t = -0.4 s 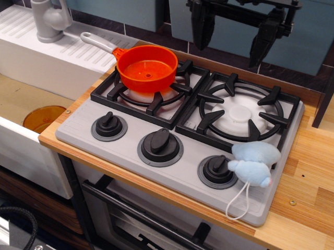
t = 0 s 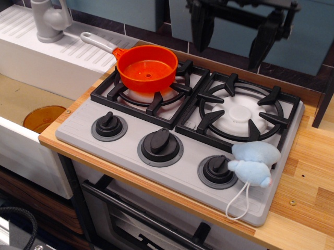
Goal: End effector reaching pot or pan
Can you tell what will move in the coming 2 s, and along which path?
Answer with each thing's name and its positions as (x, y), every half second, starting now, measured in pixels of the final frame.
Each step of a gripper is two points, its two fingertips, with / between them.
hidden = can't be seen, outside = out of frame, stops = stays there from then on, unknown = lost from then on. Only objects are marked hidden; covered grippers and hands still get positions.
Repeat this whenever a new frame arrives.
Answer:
black robot gripper: (200, 53)/(252, 69) (199, 58)/(242, 73) (178, 46)/(213, 60) (169, 64)/(202, 79) (159, 72)/(190, 86)

